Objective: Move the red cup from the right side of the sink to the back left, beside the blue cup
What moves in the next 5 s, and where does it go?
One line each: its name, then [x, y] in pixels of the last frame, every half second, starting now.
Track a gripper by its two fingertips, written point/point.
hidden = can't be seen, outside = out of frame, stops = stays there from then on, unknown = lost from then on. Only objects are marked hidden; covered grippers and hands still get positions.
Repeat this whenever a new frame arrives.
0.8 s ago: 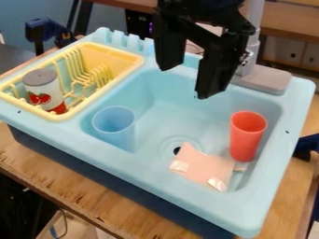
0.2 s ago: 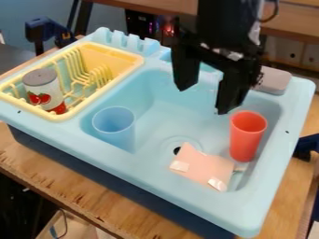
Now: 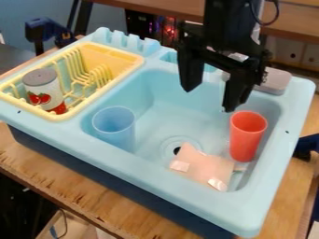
red cup: [247, 135] [247, 135] [247, 135] [246, 135] [240, 135] [229, 108] [206, 89] [164, 83] [160, 94] [161, 101] [159, 101]
black robot gripper: [188, 91]/[227, 111] [199, 95]/[238, 110] [204, 108]/[242, 122] [212, 121]/[241, 128] [218, 132]/[232, 130] [207, 105]/[221, 102] [184, 86]/[198, 82] [145, 80]/[158, 76] [142, 90]/[155, 86] [145, 95]/[157, 93] [143, 76]/[164, 80]

